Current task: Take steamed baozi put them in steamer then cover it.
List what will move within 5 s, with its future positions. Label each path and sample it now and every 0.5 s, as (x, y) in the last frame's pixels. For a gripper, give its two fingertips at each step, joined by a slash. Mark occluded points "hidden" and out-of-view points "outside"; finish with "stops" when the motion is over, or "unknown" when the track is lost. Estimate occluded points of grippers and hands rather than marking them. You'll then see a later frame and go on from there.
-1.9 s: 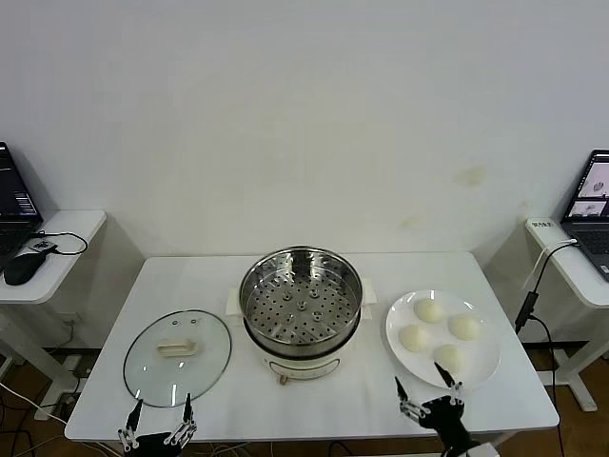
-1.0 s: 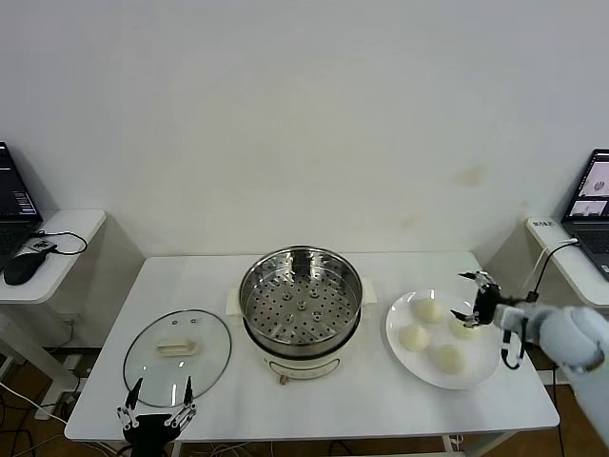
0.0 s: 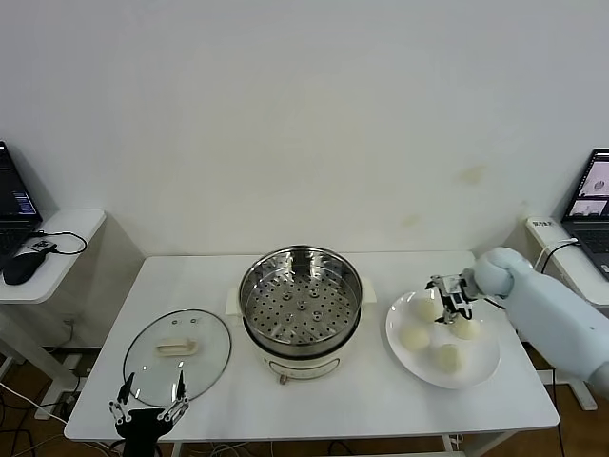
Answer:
white baozi: (429, 310) (429, 310) (428, 308) (424, 282) (384, 265) (320, 257) (303, 269) (297, 278) stops
robot's left gripper: (131, 374)/(179, 372) (129, 374)/(177, 372) (127, 371)/(175, 369) (129, 368)/(177, 366) (126, 361)/(175, 359) (118, 358)/(168, 354) (114, 356)/(165, 353) (113, 355)/(164, 351) (116, 353)/(167, 350) (118, 349)/(169, 347) (118, 347)/(168, 346)
robot's right gripper: (425, 294)/(434, 324) (425, 299)/(435, 325) (425, 300)/(433, 321) (421, 272)/(429, 294) (361, 220)/(372, 244) (299, 250)/(317, 269) (291, 274)/(313, 287) (286, 273)/(309, 283) (285, 257)/(315, 274) (351, 236)/(373, 268) (414, 283)/(429, 318)

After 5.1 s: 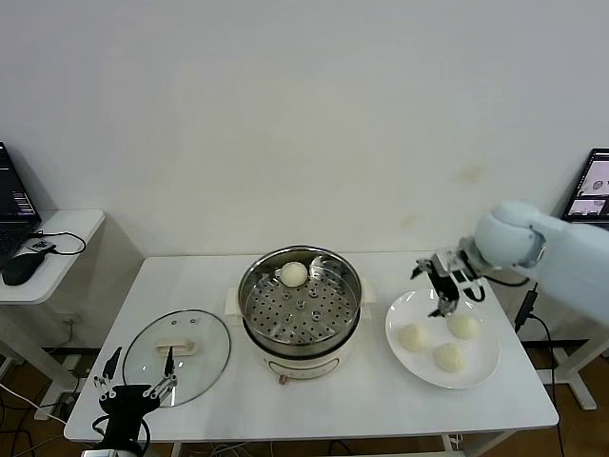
white baozi: (414, 338) (414, 338) (414, 338) (415, 333) (417, 328) (406, 280) (350, 258) (301, 276) (275, 293) (264, 300) (263, 300)
robot's left gripper: (118, 348)/(168, 347) (116, 351)/(166, 350) (115, 352)/(165, 350) (115, 352)/(165, 350) (115, 350)/(164, 348) (117, 344)/(167, 343) (113, 338)/(164, 337) (111, 336)/(162, 335) (112, 336)/(162, 334) (112, 335)/(163, 333) (120, 334)/(170, 333)
robot's right gripper: (420, 291)/(434, 326) (431, 318)/(445, 352) (414, 322)/(426, 354) (410, 325)/(418, 350) (418, 315)/(425, 336) (405, 252)/(412, 276) (331, 246)/(337, 272) (287, 277)/(292, 301) (267, 288)/(271, 312) (273, 274)/(281, 308) (356, 255)/(372, 289)

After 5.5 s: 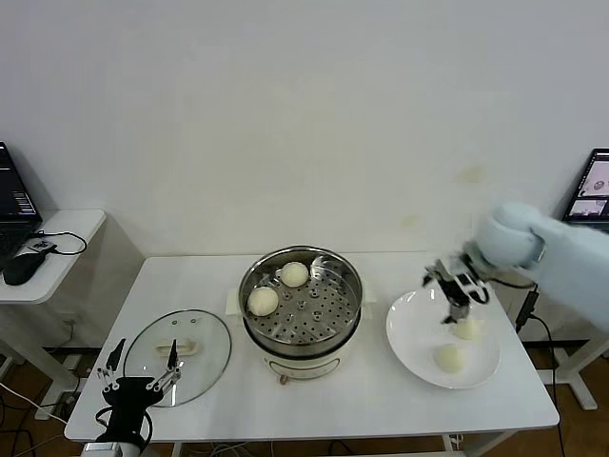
white baozi: (450, 358) (450, 358) (450, 358) (450, 358) (449, 348) (435, 282) (349, 255) (300, 295) (299, 321) (298, 328) (298, 328)
robot's left gripper: (122, 340)/(172, 340) (122, 343)/(171, 343) (119, 343)/(168, 343) (117, 343)/(166, 343) (117, 341)/(167, 340) (119, 338)/(169, 338) (112, 339)/(162, 338) (106, 339)/(157, 336) (106, 340)/(157, 337) (105, 338)/(156, 335) (111, 332)/(162, 331)
robot's right gripper: (432, 298)/(449, 333) (457, 330)/(473, 365) (455, 340)/(469, 375) (445, 345)/(456, 374) (447, 335)/(456, 360) (425, 263)/(432, 288) (330, 244)/(343, 269) (288, 291)/(311, 309) (287, 321)/(314, 333) (285, 298)/(319, 315) (341, 248)/(365, 279)

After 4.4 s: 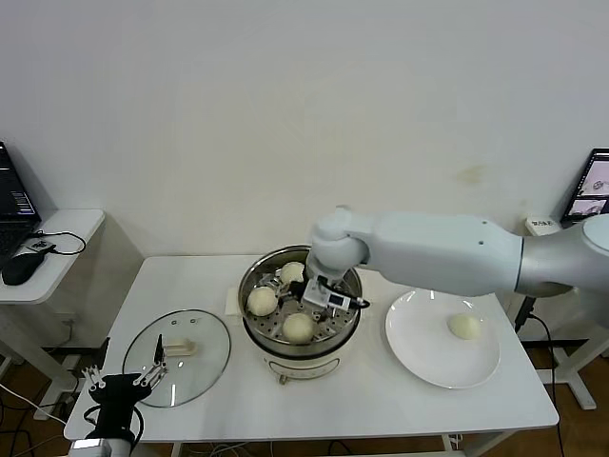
white baozi: (464, 327) (464, 327) (464, 327) (464, 327) (464, 327) (463, 325) (463, 317) (438, 277) (376, 249) (329, 273) (328, 290)
robot's left gripper: (106, 339)/(157, 335) (109, 332)/(160, 331) (118, 331)/(168, 332) (118, 335)/(167, 336) (115, 336)/(165, 337) (116, 336)/(166, 337) (114, 336)/(164, 336) (118, 330)/(168, 331) (118, 328)/(168, 328) (109, 327)/(160, 326) (109, 326)/(160, 325)
robot's right gripper: (283, 309)/(318, 324) (323, 252)/(350, 281) (419, 264)/(432, 299) (463, 297)/(474, 330) (462, 307)/(471, 338) (464, 313)/(471, 341) (462, 312)/(467, 335) (446, 269)/(451, 293) (371, 235)/(376, 263) (329, 265)/(334, 291) (329, 281)/(335, 307)

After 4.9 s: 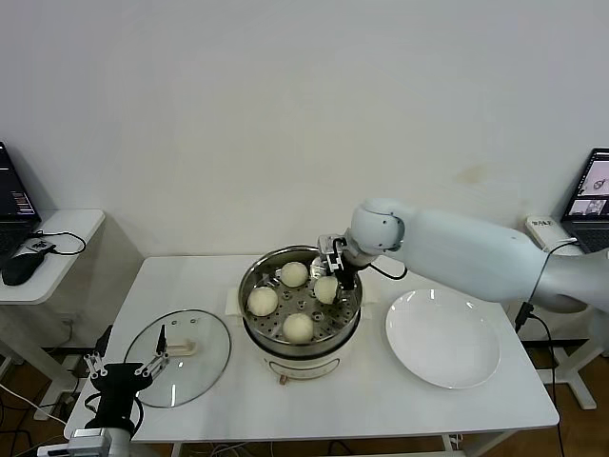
glass lid with cream handle: (177, 358) (177, 358) (177, 358) (177, 358) (177, 358) (177, 358) (177, 358) (177, 358) (174, 356) (166, 350) (154, 339)
robot's left gripper: (109, 326)/(160, 325) (107, 326)/(158, 325) (109, 330)/(160, 329) (97, 329)/(146, 336) (119, 342)/(140, 363) (152, 344)/(164, 366) (166, 335)/(175, 357) (168, 322)/(176, 345) (167, 313)/(175, 334) (168, 320)/(171, 327) (148, 312)/(150, 314)
robot's right gripper: (330, 280)/(335, 305) (328, 267)/(334, 301) (336, 243)/(326, 279) (393, 226)/(362, 251) (490, 258)/(448, 270) (532, 274)/(484, 282) (542, 289)/(493, 295) (543, 299)/(494, 304) (541, 303)/(492, 308) (538, 303)/(489, 309) (533, 299)/(484, 306)

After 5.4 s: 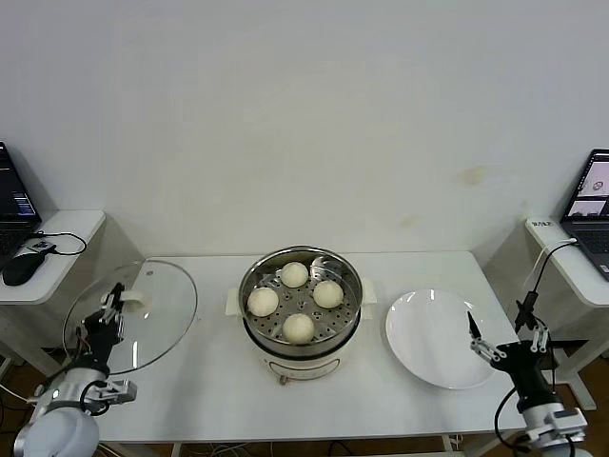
glass lid with cream handle: (130, 317) (178, 295) (226, 286) (274, 284) (300, 291) stops
robot's left gripper: (120, 287)/(121, 289) (158, 260)/(160, 262) (214, 250)/(215, 253) (266, 246)/(266, 249) (297, 255)/(297, 258) (305, 260)/(305, 262) (304, 262)/(304, 265) (297, 259)/(299, 274) (255, 271)/(274, 299) (159, 334)/(204, 346) (134, 374)/(180, 374)
robot's right gripper: (522, 302)/(475, 311) (501, 314)/(456, 323) (488, 328)/(445, 336) (484, 338)/(441, 345) (481, 342)/(438, 349) (478, 344)/(437, 351) (475, 345)/(433, 353) (473, 345)/(431, 354) (469, 348)/(428, 357) (457, 354)/(416, 364) (441, 368)/(400, 379)

